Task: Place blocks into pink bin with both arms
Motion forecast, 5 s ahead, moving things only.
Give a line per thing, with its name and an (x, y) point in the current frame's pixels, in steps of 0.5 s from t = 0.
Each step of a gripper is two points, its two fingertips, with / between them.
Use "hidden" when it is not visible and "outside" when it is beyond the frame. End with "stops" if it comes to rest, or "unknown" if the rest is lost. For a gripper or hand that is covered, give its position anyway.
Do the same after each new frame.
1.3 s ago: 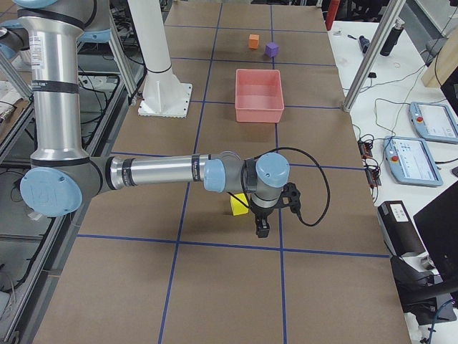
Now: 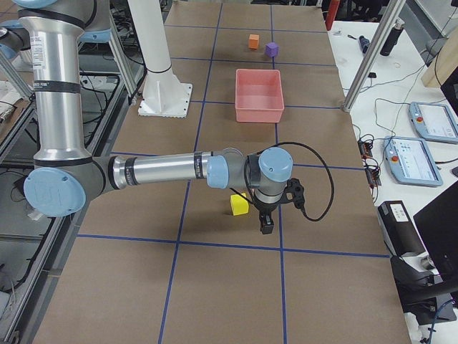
orange block: (253, 42) (253, 42) (253, 42) (253, 42) (253, 42) (253, 42) (256, 30) (261, 24) (266, 23) (262, 39) (255, 57)
robot's left gripper: outside/(263, 1) (266, 4)/(264, 9) (260, 18)/(260, 24) (256, 30)/(255, 37) (254, 35)/(253, 41) (251, 38)/(251, 44) (252, 31)/(253, 35) (257, 19)/(259, 21) (263, 21)/(266, 23) (256, 46)/(260, 48) (250, 58)/(256, 61)
robot's right gripper: (259, 205)/(263, 229) (259, 205)/(264, 229) (259, 204)/(264, 228) (260, 204)/(265, 228) (260, 204)/(265, 229) (262, 200)/(268, 224) (264, 195)/(270, 218) (264, 178)/(270, 200) (265, 164)/(271, 183) (263, 159)/(271, 176) (260, 165)/(267, 182)

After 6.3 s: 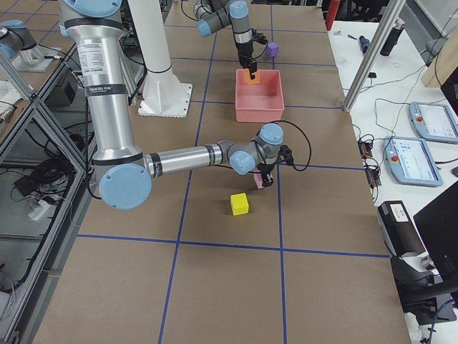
orange block: (252, 77) (254, 88) (256, 99) (257, 105) stops
pink block: (262, 179) (272, 146) (282, 112) (279, 85) (266, 74) (264, 80) (263, 85) (261, 90) stops
robot's left gripper: (247, 76)/(253, 80) (247, 77)/(254, 84) (260, 57)/(265, 64) (273, 32)/(276, 40) (278, 20)/(279, 28) (275, 20)/(278, 28) (276, 28)/(281, 35) (271, 38)/(277, 46) (267, 42)/(272, 50) (266, 44)/(272, 52) (268, 46)/(272, 52)
robot's right gripper: (260, 174)/(265, 185) (277, 156)/(281, 168) (288, 113)/(292, 125) (278, 78)/(278, 88) (262, 72)/(262, 81) (258, 74)/(257, 82) (257, 72)/(257, 82) (256, 67)/(256, 80) (257, 66)/(257, 79) (258, 67)/(257, 81) (261, 69)/(260, 84)

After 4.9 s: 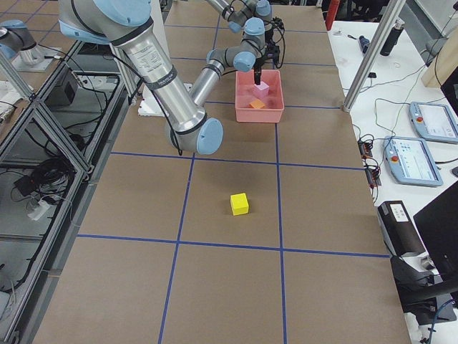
purple block: hidden hidden hidden hidden (278, 46) (277, 48) (276, 49) (276, 51) (267, 58) hidden hidden
yellow block: (239, 204) (239, 204) (239, 204) (239, 204) (239, 204) (239, 204) (239, 204) (239, 204) (241, 201) (252, 174) (264, 143)
robot's left gripper: (267, 46)/(272, 53) (272, 40)/(275, 45) (277, 31)/(281, 35) (277, 39)/(283, 44) (275, 47)/(281, 51) (274, 47)/(281, 51) (274, 48)/(280, 52) (272, 50)/(278, 55) (264, 59)/(270, 63) (254, 67)/(259, 72) (249, 67)/(256, 74)
robot's right gripper: (259, 69)/(259, 84) (274, 78)/(273, 94) (272, 120)/(274, 136) (257, 161)/(264, 178) (251, 186)/(257, 204) (246, 187)/(253, 205) (240, 190)/(246, 208) (236, 193)/(242, 211) (238, 195)/(242, 207) (248, 183)/(252, 195) (263, 160)/(267, 173)

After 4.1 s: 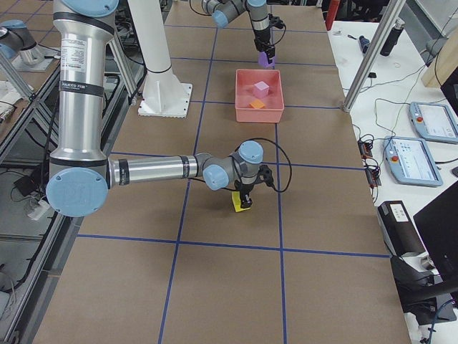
purple block: (266, 59) hidden hidden hidden (247, 95) stops
yellow block: (241, 201) (254, 170) (266, 139) (274, 110) (261, 90) (253, 83) (252, 91) stops
robot's left gripper: (263, 60)/(269, 64) (253, 68)/(258, 73) (250, 65)/(257, 73) (268, 40)/(272, 50) (280, 12)/(279, 21) (278, 4)/(276, 14) (275, 5)/(273, 14) outside/(271, 7) outside outside outside
robot's right gripper: (239, 194)/(243, 206) (250, 180)/(254, 193) (266, 153)/(270, 167) (274, 98)/(275, 111) (259, 77)/(259, 88) (253, 74)/(252, 83) (255, 68)/(254, 82) (269, 81)/(268, 97) (276, 133)/(279, 152) (271, 196)/(276, 220) (258, 220)/(261, 245)

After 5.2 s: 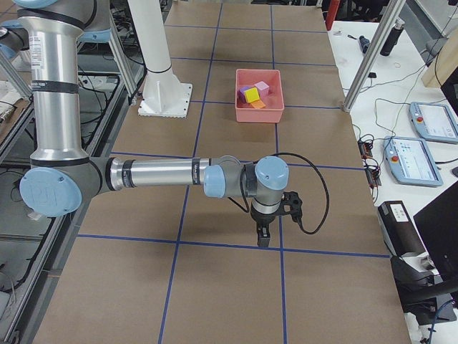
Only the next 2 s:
robot's right gripper: (258, 219)/(261, 243) (260, 212)/(263, 237) (263, 209)/(266, 234) (267, 207)/(270, 232) (265, 205)/(267, 230)

